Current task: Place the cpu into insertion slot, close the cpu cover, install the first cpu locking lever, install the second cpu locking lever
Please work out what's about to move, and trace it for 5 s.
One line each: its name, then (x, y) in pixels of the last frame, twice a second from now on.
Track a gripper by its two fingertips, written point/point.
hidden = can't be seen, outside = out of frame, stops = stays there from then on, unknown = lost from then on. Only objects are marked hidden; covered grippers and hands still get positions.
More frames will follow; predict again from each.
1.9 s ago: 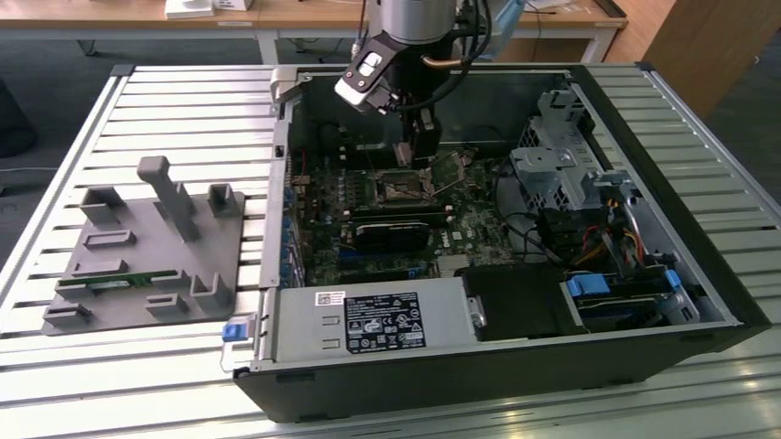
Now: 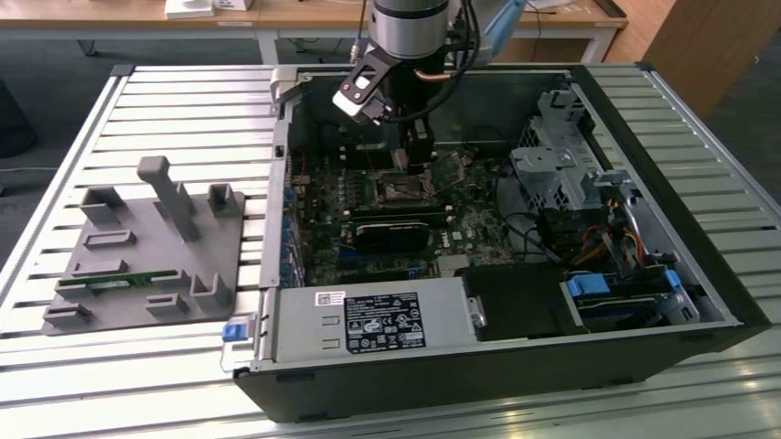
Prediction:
cpu chip: (400, 160) (399, 162) (398, 165) (397, 167) (397, 169) (396, 172) (395, 174) (395, 177) stops
gripper: (412, 181)/(406, 160) (411, 183)/(405, 161) (410, 185)/(404, 163) (409, 188)/(404, 167) (408, 190)/(403, 169) (406, 192)/(401, 171) (405, 195)/(400, 174) (404, 198)/(399, 177) stops

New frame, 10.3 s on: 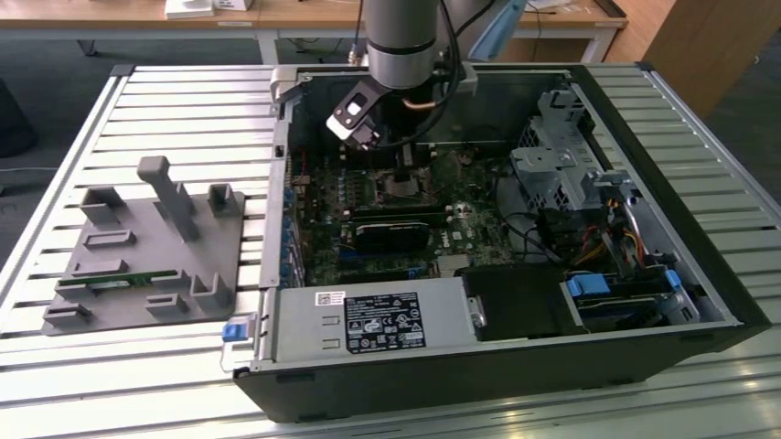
gripper: (400, 189)/(400, 188) (400, 187)/(400, 186) (400, 186)/(400, 186) (400, 185)/(400, 185) (400, 183)/(400, 182) (401, 178)/(400, 178) (401, 172)/(401, 172) stops

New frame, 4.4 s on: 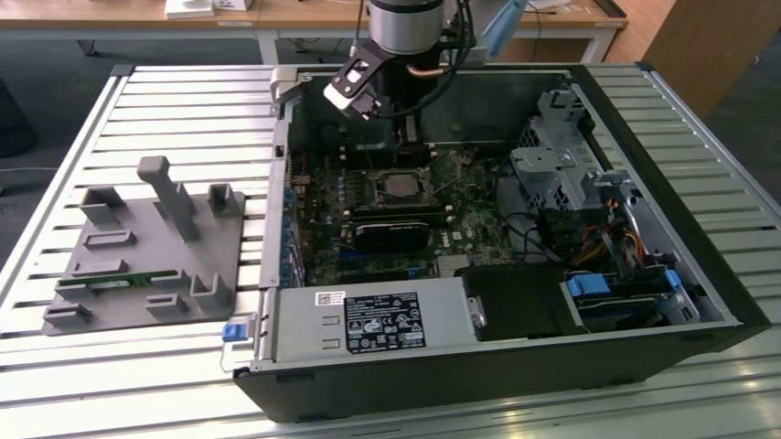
gripper: (402, 170)/(402, 170) (404, 171)/(404, 171) (412, 171)/(412, 171) (414, 170)/(414, 170) (415, 169)/(415, 169) (423, 169)/(423, 169) (429, 168)/(429, 168) (431, 166)/(431, 166) (438, 166)/(438, 166) (445, 166)/(445, 165) (450, 166)/(449, 166)

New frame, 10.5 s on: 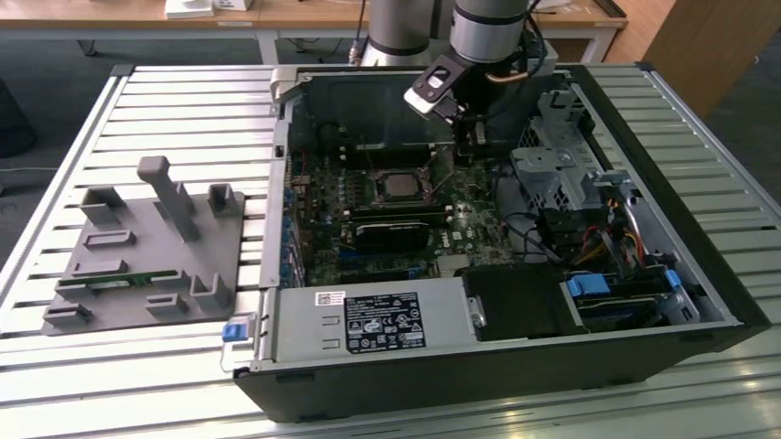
metal cpu cover: (441, 165) (439, 164) (436, 163) (432, 162) (424, 168) (417, 173) (409, 179) (402, 184) stops
gripper: (458, 171)/(457, 171) (455, 171)/(455, 171) (452, 171)/(452, 171) (447, 172)/(447, 171) (442, 172)/(442, 172) (438, 172)/(438, 172) (435, 172)/(435, 172) (434, 173)/(434, 173) (428, 175)/(428, 174) (416, 177)/(416, 176) (412, 180)/(412, 179)

